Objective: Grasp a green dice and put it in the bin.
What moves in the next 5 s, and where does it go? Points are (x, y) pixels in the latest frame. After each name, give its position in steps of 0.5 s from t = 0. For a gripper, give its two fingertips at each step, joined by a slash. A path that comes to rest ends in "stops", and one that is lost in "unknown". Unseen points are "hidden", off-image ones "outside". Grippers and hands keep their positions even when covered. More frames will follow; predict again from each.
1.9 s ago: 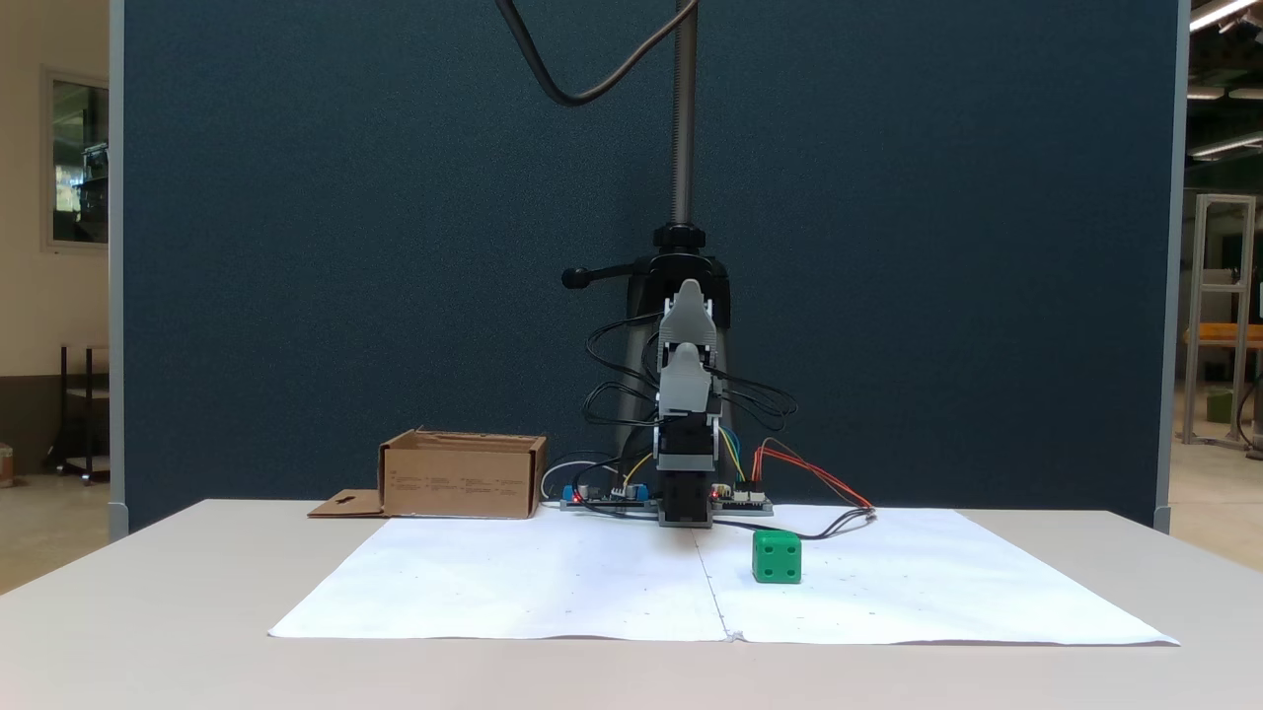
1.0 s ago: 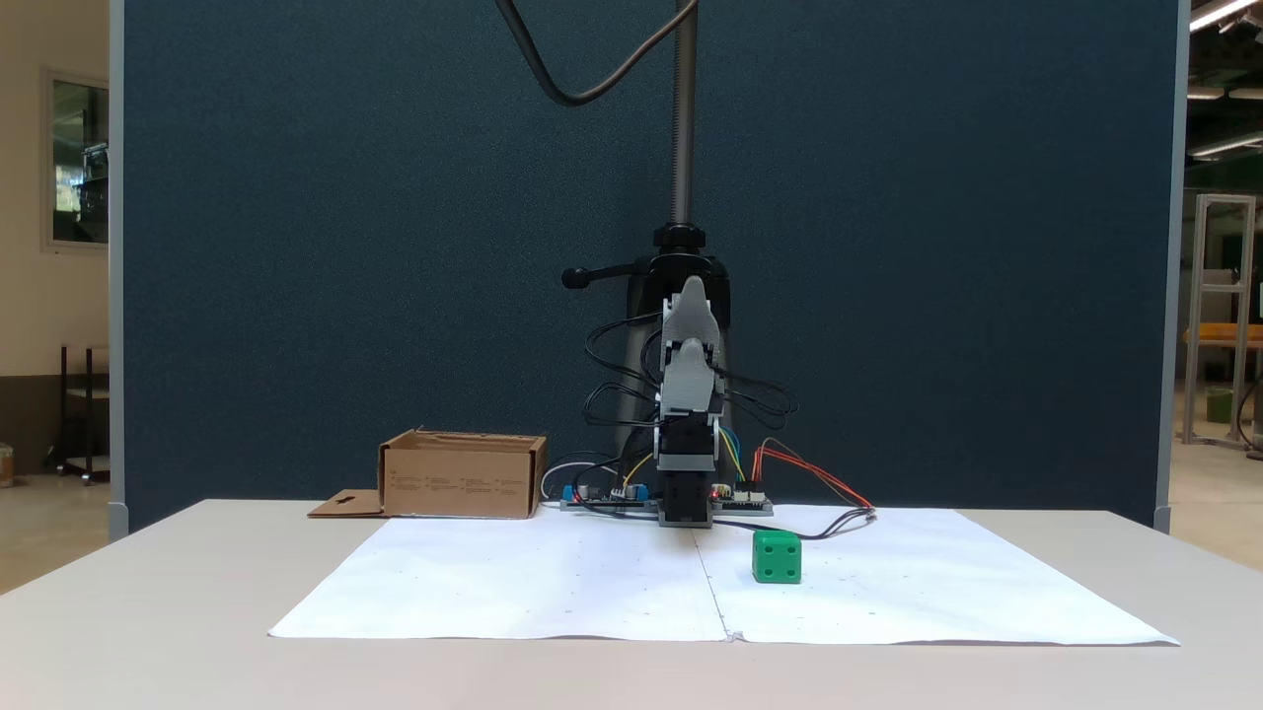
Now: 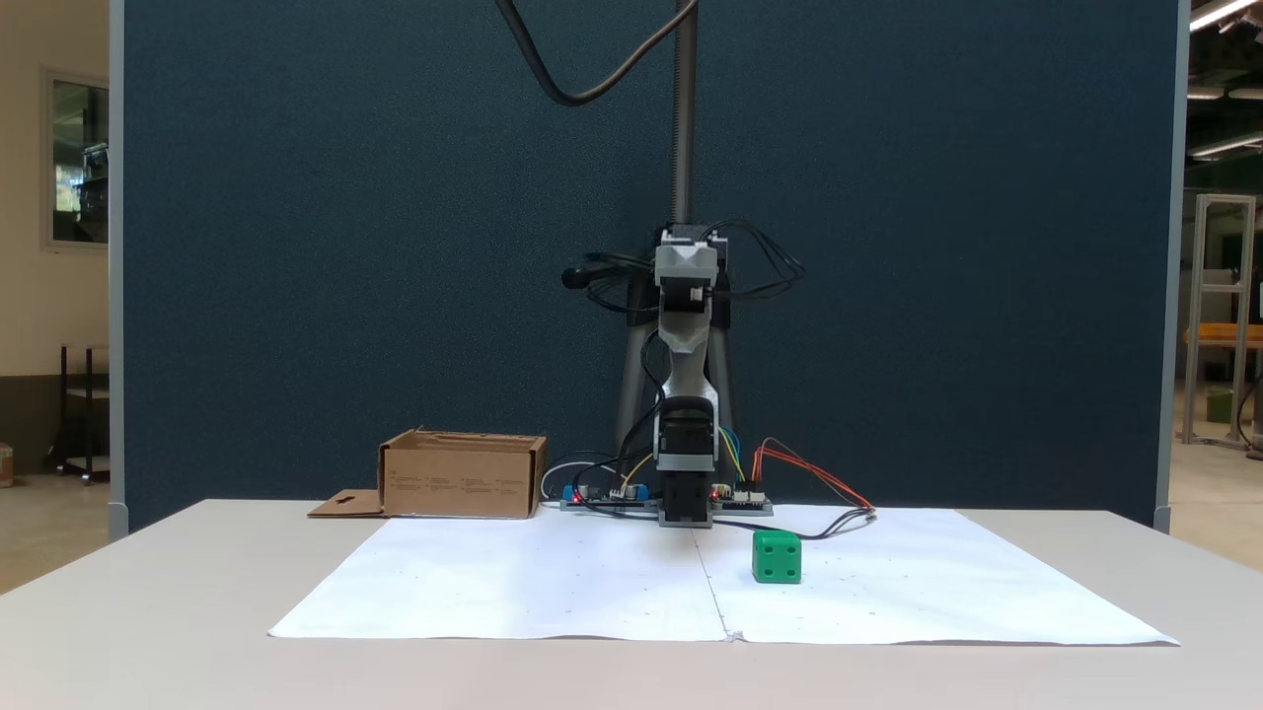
robot gripper: (683, 247)/(681, 343) (691, 379)/(693, 410) (720, 412)/(718, 416) (780, 440)/(770, 446) (788, 460)/(777, 465) (789, 474)/(779, 480) (782, 509)/(773, 509) (778, 543)/(770, 539) (778, 564)/(770, 562) (772, 572)/(766, 569) (773, 576)/(767, 570)

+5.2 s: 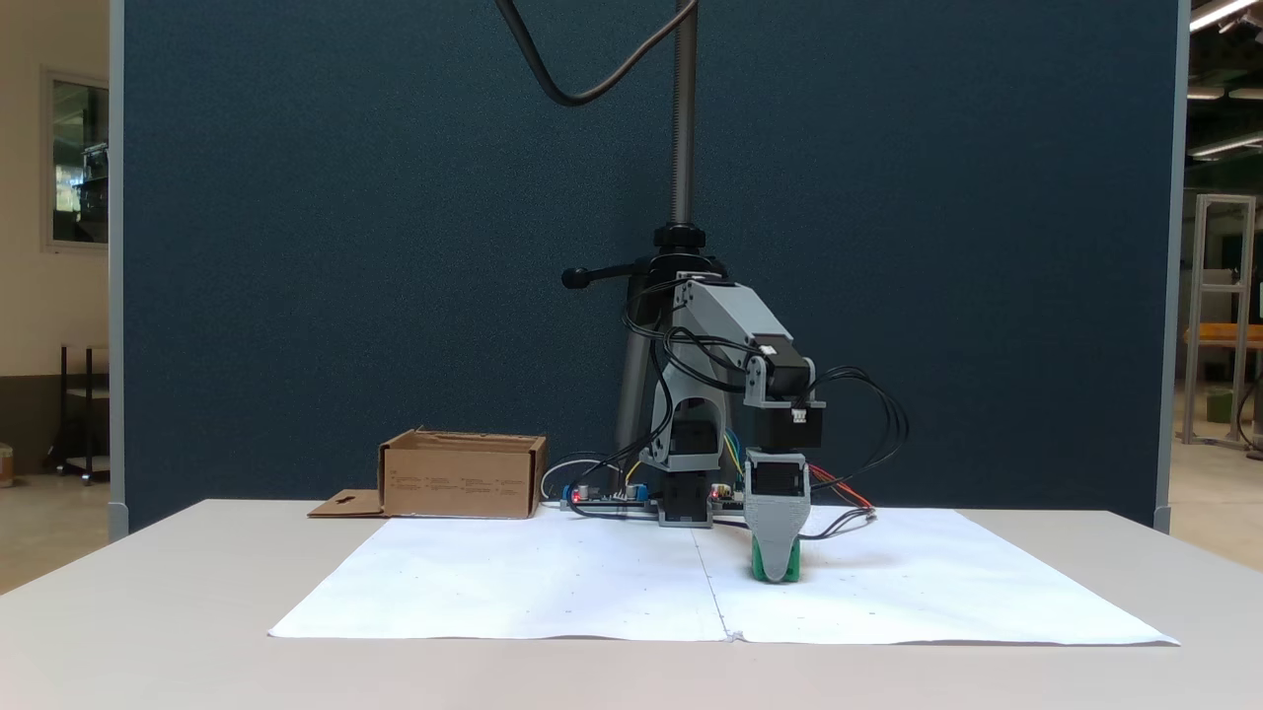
green dice: (776, 556) (753, 495) (730, 433) (653, 381) (540, 362) (493, 369) (483, 410) hidden hidden hidden hidden
robot gripper: (776, 578)/(770, 570) (749, 513)/(747, 509) (722, 447)/(724, 449) (635, 391)/(653, 399) (509, 368)/(551, 381) (465, 377)/(511, 386) (454, 418)/(503, 422) (438, 416)/(497, 428) (432, 378)/(491, 406) (429, 333)/(486, 378) (551, 286)/(590, 355)

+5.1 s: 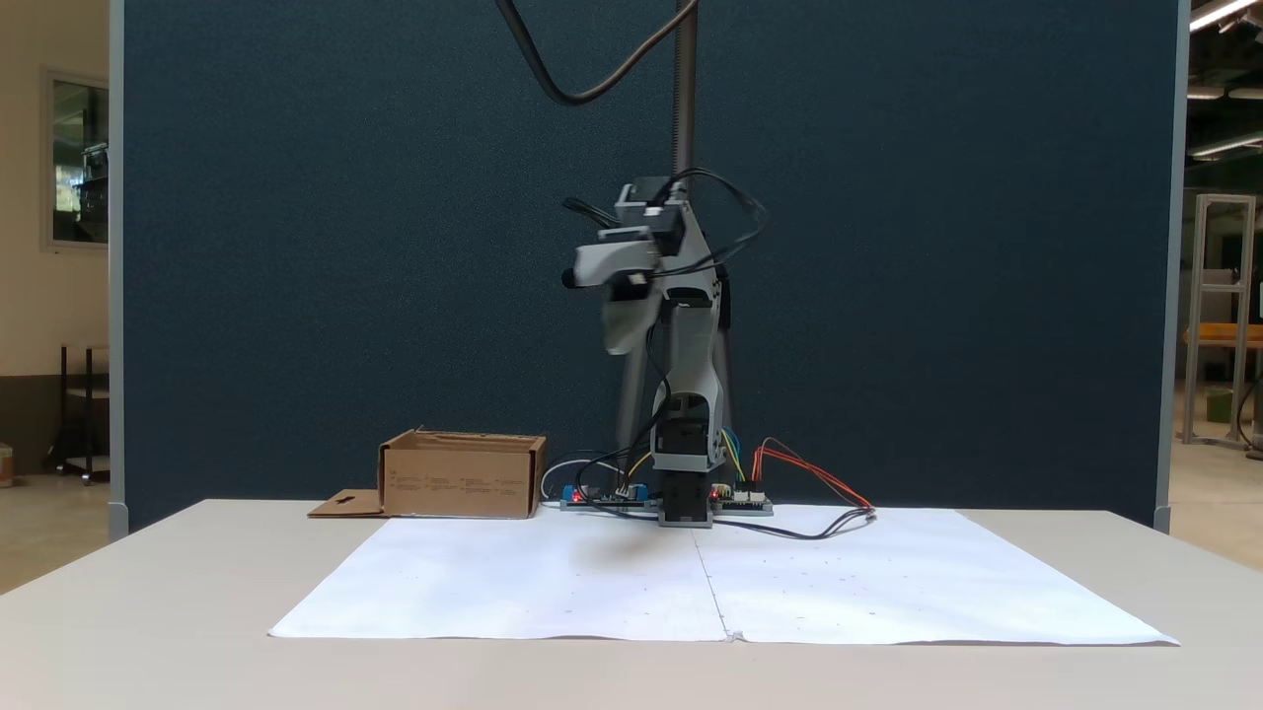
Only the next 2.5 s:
robot gripper: (582, 276)/(616, 351) (623, 331)/(645, 387) (664, 386)/(674, 423) (696, 437)/(696, 461) (690, 472)/(690, 506) (684, 508)/(684, 551)

